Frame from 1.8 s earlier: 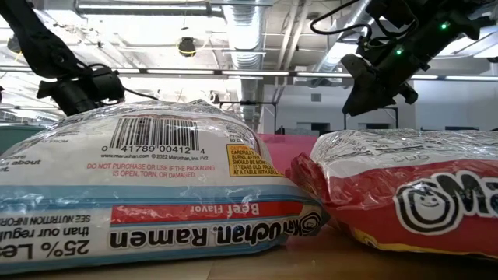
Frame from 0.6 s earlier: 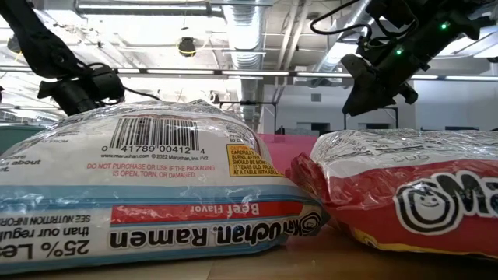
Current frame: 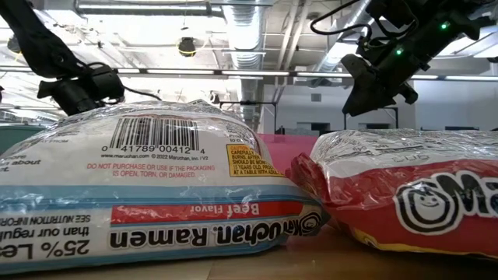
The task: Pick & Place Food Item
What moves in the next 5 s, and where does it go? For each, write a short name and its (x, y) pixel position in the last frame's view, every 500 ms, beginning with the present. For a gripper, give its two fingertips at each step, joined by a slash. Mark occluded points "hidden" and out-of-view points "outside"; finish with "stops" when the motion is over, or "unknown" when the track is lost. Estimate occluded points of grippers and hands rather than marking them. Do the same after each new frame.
red and yellow ramen packet: hidden hidden hidden (180, 70) (183, 42) (198, 51) (212, 65) (217, 68) stops
robot's left gripper: (131, 164)/(131, 164) (150, 124)/(150, 124) (162, 86)/(162, 86) (170, 46)/(170, 46) (172, 9)/(172, 9) (187, 31)/(187, 31) (203, 43)/(203, 43) (206, 47)/(206, 47) (205, 46)/(205, 46) stops
robot's right gripper: (343, 112)/(350, 114) (343, 113)/(350, 115) (343, 113)/(350, 115) (343, 113)/(350, 115) (343, 112)/(350, 114) (339, 108)/(345, 110) (325, 86)/(331, 90) (305, 71)/(310, 76) (273, 66)/(277, 74) (262, 49)/(268, 70) (263, 52)/(269, 72)

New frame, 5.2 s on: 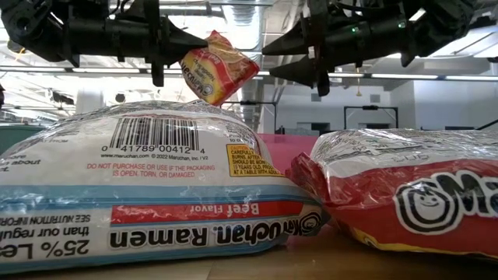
red and yellow ramen packet: (219, 68) (235, 75) (235, 73) (235, 71) (234, 71) (234, 71) (234, 75) (234, 75) (244, 74) (291, 94) (320, 121)
robot's left gripper: (206, 44)/(206, 44) (223, 50)/(223, 50) (223, 45)/(223, 45) (223, 44)/(223, 44) (223, 44)/(223, 44) (223, 45)/(223, 43) (223, 53)/(225, 39) (217, 50)/(219, 30) (206, 43)/(207, 26) stops
robot's right gripper: (263, 53)/(269, 73) (264, 64)/(271, 82) (264, 64)/(271, 82) (265, 67)/(269, 78) (266, 69)/(267, 73) (267, 71)/(267, 72) (267, 72)/(267, 73) (268, 74)/(268, 75) (282, 67)/(282, 67) (326, 78)/(326, 78) (353, 100)/(353, 100)

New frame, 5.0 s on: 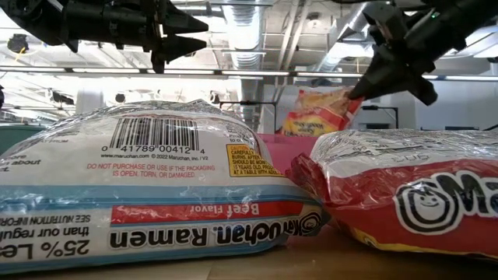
red and yellow ramen packet: (320, 121) (331, 145) (335, 148) (339, 150) (343, 153) stops
robot's left gripper: (206, 42)/(207, 27) (206, 42)/(207, 27) (206, 42)/(207, 27) (206, 42)/(207, 28) (206, 42)/(207, 27) (206, 42)/(207, 27) (206, 43)/(207, 29) (196, 69)/(202, 64) (173, 93)/(182, 93) (156, 115)/(166, 112) (132, 135)/(144, 132)
robot's right gripper: (353, 100)/(353, 100) (359, 124)/(359, 124) (363, 125)/(363, 125) (363, 126)/(366, 128) (362, 125)/(369, 130) (364, 117)/(373, 125) (363, 92)/(371, 101) (361, 91)/(368, 100) (359, 91)/(366, 100) (353, 83)/(359, 90) (349, 78)/(355, 85)

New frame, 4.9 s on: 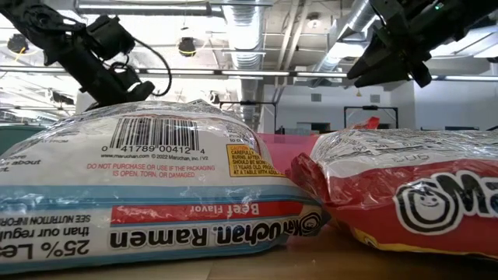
robot's left gripper: (139, 131)/(150, 128) (123, 137)/(134, 136) (116, 151)/(127, 151) (119, 154)/(128, 155) (117, 157)/(126, 159) (125, 160)/(135, 159) (128, 161)/(137, 161) (125, 159)/(136, 158) (122, 151)/(134, 150) (118, 157)/(123, 158) (121, 162)/(122, 162)
robot's right gripper: (349, 78)/(355, 85) (349, 78)/(355, 85) (349, 78)/(355, 85) (349, 78)/(355, 85) (349, 78)/(356, 85) (349, 79)/(356, 85) (350, 79)/(356, 86) (347, 94)/(354, 99) (342, 90)/(348, 96) stops

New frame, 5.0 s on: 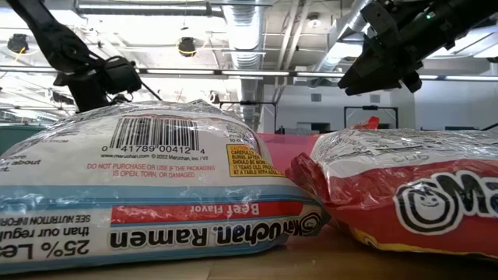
yellow ramen packet: hidden hidden hidden hidden hidden hidden hidden hidden hidden (179, 123) (182, 102)
robot's left gripper: (121, 162)/(122, 162) (140, 170)/(140, 170) (160, 164)/(161, 164) (139, 162)/(143, 161) (138, 170)/(150, 170) (144, 175)/(151, 175) (148, 175)/(150, 175) (154, 174)/(154, 174) (173, 142)/(173, 142) (183, 97)/(183, 97) (187, 68)/(187, 68)
robot's right gripper: (340, 87)/(346, 93) (340, 86)/(346, 93) (340, 87)/(346, 93) (340, 87)/(346, 93) (340, 86)/(346, 92) (340, 86)/(346, 92) (340, 86)/(346, 92) (340, 86)/(346, 92) (340, 86)/(346, 93) (334, 79)/(339, 84) (317, 69)/(322, 73)

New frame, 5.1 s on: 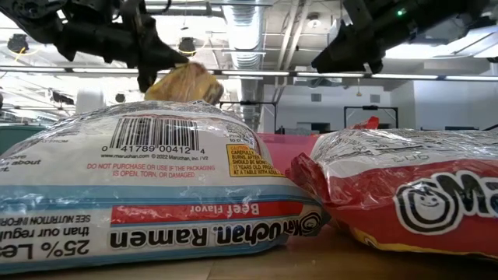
yellow ramen packet: (184, 96) (185, 62) (193, 61) (203, 59) (211, 57) (216, 59) (220, 62) (221, 62) (220, 61) (219, 61) (223, 63)
robot's left gripper: (188, 59)/(188, 59) (186, 22)/(186, 22) (201, 23)/(201, 23) (203, 9)/(203, 9) (203, 9)/(203, 9) (203, 7)/(203, 7) (218, 16)/(218, 16) (220, 11)/(220, 11) (220, 12)/(220, 12) (221, 14)/(219, 10) (225, 25)/(217, 9)
robot's right gripper: (313, 66)/(317, 71) (300, 42)/(302, 50) (284, 37)/(284, 51) (262, 49)/(261, 64) (260, 39)/(258, 55) (259, 28)/(256, 46) (260, 31)/(257, 48) (263, 46)/(260, 63) (262, 52)/(261, 58) (261, 55)/(261, 59) (263, 62)/(262, 63)

